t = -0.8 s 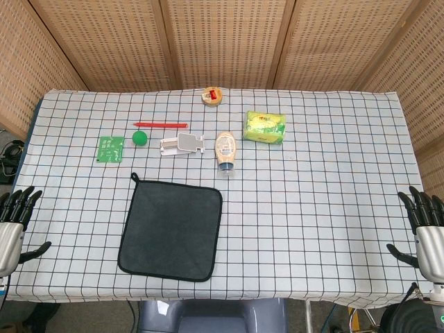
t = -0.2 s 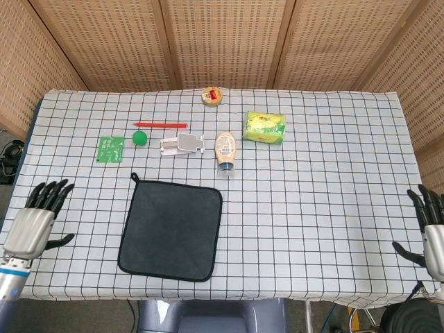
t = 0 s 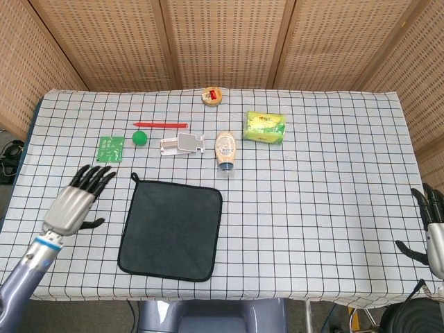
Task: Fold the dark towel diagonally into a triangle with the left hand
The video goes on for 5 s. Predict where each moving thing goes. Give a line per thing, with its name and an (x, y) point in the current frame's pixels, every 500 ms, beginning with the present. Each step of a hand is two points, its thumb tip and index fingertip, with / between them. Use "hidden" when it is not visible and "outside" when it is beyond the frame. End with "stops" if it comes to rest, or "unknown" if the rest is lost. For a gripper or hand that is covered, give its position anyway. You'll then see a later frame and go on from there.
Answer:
dark and yellow towel: (171, 230) (171, 230) (171, 230) (171, 230) (171, 230) (171, 230) (171, 230) (170, 230) (166, 234) (162, 238) (159, 240)
left robot hand: (103, 220)/(114, 173) (176, 196)/(192, 179) (209, 194)/(222, 187) (219, 196)/(232, 189) (221, 194)/(231, 189) (223, 193)/(230, 190) (223, 193)/(228, 190) (212, 197)/(218, 193) (185, 209)/(191, 206) (159, 226)/(164, 223) (148, 246)/(153, 243)
right robot hand: (397, 242)/(412, 189) (401, 240)/(418, 187) (404, 237)/(421, 185) (409, 237)/(428, 185) (409, 237)/(428, 185) (409, 237)/(429, 185) (409, 237)/(430, 185) (408, 238)/(427, 185) (405, 238)/(423, 186) (403, 239)/(421, 186) (402, 239)/(420, 186)

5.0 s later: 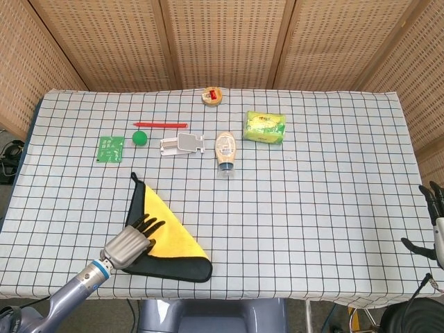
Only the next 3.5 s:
left robot hand: (148, 246)/(153, 243) (140, 254)/(146, 250) (133, 256)/(139, 253) (129, 257)/(135, 254) (125, 258)/(131, 255) (122, 260)/(128, 256) (117, 269)/(134, 251) (110, 281)/(142, 243)

